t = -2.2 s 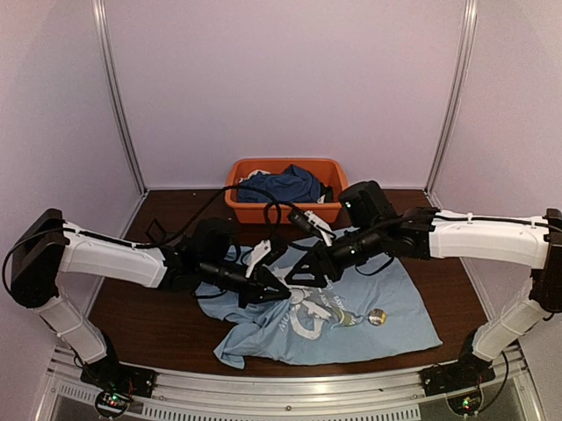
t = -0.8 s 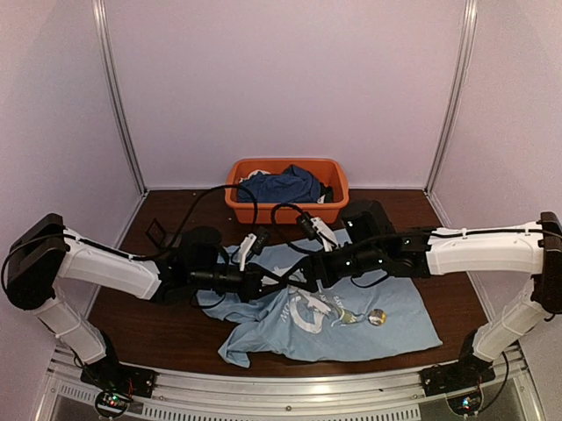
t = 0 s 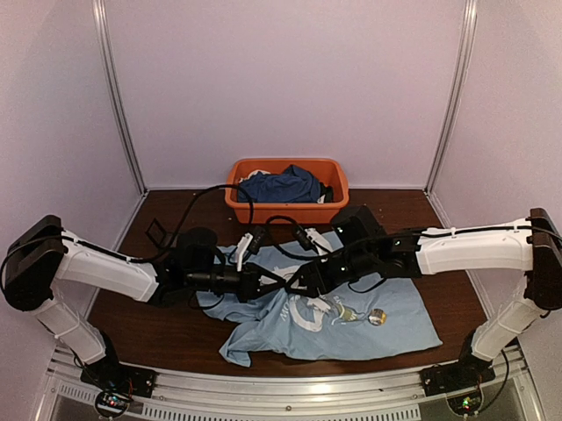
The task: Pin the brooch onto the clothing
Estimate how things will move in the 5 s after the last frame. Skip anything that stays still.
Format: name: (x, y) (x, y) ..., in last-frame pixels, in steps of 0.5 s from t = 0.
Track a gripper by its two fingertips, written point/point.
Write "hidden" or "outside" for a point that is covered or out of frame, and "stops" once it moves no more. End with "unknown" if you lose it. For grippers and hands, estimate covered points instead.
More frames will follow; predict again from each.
robot's right gripper: (286, 287)/(298, 282) (291, 286)/(296, 284) (292, 285)/(295, 283) (301, 271)/(308, 266) (297, 284)/(303, 275) (296, 290)/(298, 285) stops

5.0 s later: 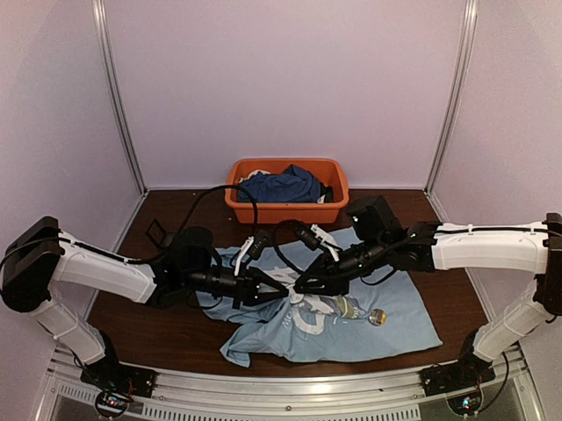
robot's left gripper: (287, 292)/(287, 292) (287, 293)/(287, 293) (288, 287)/(290, 293) (283, 283)/(284, 294) (292, 288)/(290, 306) (292, 294)/(289, 307) (292, 296)/(291, 304) stops

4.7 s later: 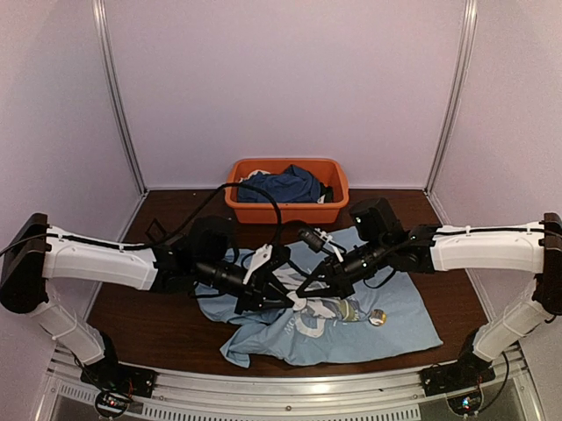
light blue printed T-shirt: (321, 303) (321, 303) (321, 302) (321, 302) (321, 302) (321, 302) (320, 303) (320, 303) (322, 301) (326, 297) (332, 290)
white round brooch: (297, 301) (297, 299) (295, 293) (295, 290) (295, 291) (296, 290) hidden hidden hidden hidden hidden
gold and dark round brooch: (377, 317) (377, 317) (377, 317) (377, 317) (377, 317) (377, 317) (377, 317) (377, 317) (380, 314) (383, 311) (391, 307)
robot's left gripper: (293, 300)/(293, 305) (293, 297)/(293, 302) (292, 290)/(293, 294) (292, 288)/(293, 291) (291, 288)/(292, 293) (272, 266)/(285, 294) (208, 276)/(238, 280) (191, 287)/(223, 286) (196, 279)/(213, 279) (199, 269)/(214, 270) (205, 241)/(227, 244)
robot's right gripper: (297, 294)/(297, 294) (297, 292)/(297, 292) (295, 286)/(295, 286) (296, 284)/(296, 284) (296, 284)/(296, 284) (299, 282)/(299, 282) (284, 289)/(284, 289) (285, 285)/(300, 264) (326, 256)/(341, 254) (338, 249)/(352, 251) (358, 242)/(374, 246)

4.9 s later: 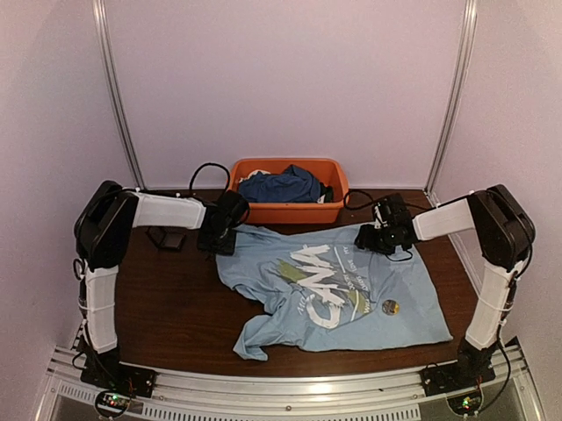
robot's left gripper: (207, 245)/(225, 248) (191, 228)/(225, 232) (209, 287)/(242, 295) (221, 298)/(254, 300) (222, 300)/(254, 301) (216, 294)/(249, 293) (218, 293)/(252, 294) (213, 289)/(246, 296) (210, 277)/(244, 285) (228, 289)/(261, 300) (232, 278)/(265, 290)
robot's right gripper: (357, 242)/(373, 246) (357, 227)/(379, 231) (369, 248)/(390, 252) (375, 270)/(396, 277) (377, 271)/(397, 279) (377, 272)/(398, 281) (379, 272)/(400, 282) (382, 277)/(401, 290) (382, 275)/(402, 289) (389, 275)/(408, 290) (391, 275)/(409, 290)

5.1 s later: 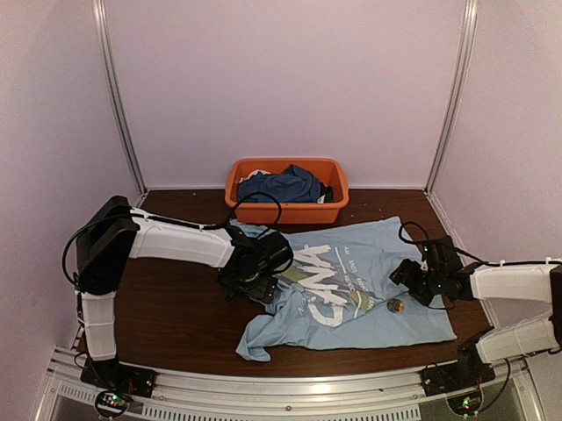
light blue printed T-shirt: (342, 288) (342, 288) (332, 291) (316, 296) (316, 296) (316, 296) (316, 295) (316, 294) stops
gold and dark round brooch: (396, 305) (396, 305) (388, 308) (372, 313) (372, 313) (372, 313) (372, 312) (371, 311) (374, 308) stops
robot's left gripper: (231, 280)/(263, 293) (218, 278)/(249, 296) (199, 278)/(229, 298) (180, 263)/(211, 283) (200, 261)/(233, 279) (216, 281)/(248, 302) (218, 297)/(247, 320) (216, 312)/(244, 335) (216, 317)/(243, 341) (208, 282)/(240, 302) (197, 258)/(232, 268)
robot's right gripper: (391, 275)/(410, 290) (394, 277)/(414, 292) (397, 278)/(417, 293) (401, 263)/(421, 278) (392, 262)/(412, 276) (377, 254)/(398, 267) (348, 245)/(368, 256) (343, 242)/(363, 253) (356, 238)/(376, 250) (366, 225)/(393, 235) (383, 247)/(411, 254)

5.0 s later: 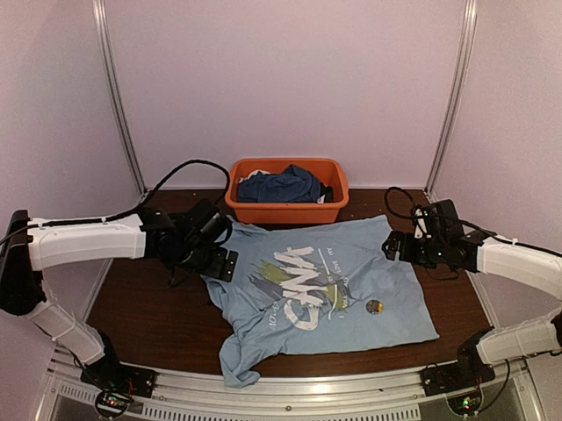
robot's left gripper: (197, 258)/(232, 268) (194, 253)/(230, 262) (193, 255)/(228, 263) (195, 253)/(230, 261) (196, 258)/(231, 266) (201, 264)/(235, 272) (210, 270)/(244, 279) (218, 267)/(253, 272) (210, 283)/(243, 292) (202, 273)/(235, 283) (199, 268)/(231, 279)
robot's right gripper: (383, 247)/(412, 254) (387, 253)/(417, 260) (387, 256)/(417, 262) (389, 259)/(419, 265) (386, 265)/(414, 271) (381, 266)/(407, 274) (377, 278)/(402, 289) (382, 276)/(406, 287) (383, 280)/(407, 290) (383, 292)/(408, 303) (384, 292)/(409, 305)

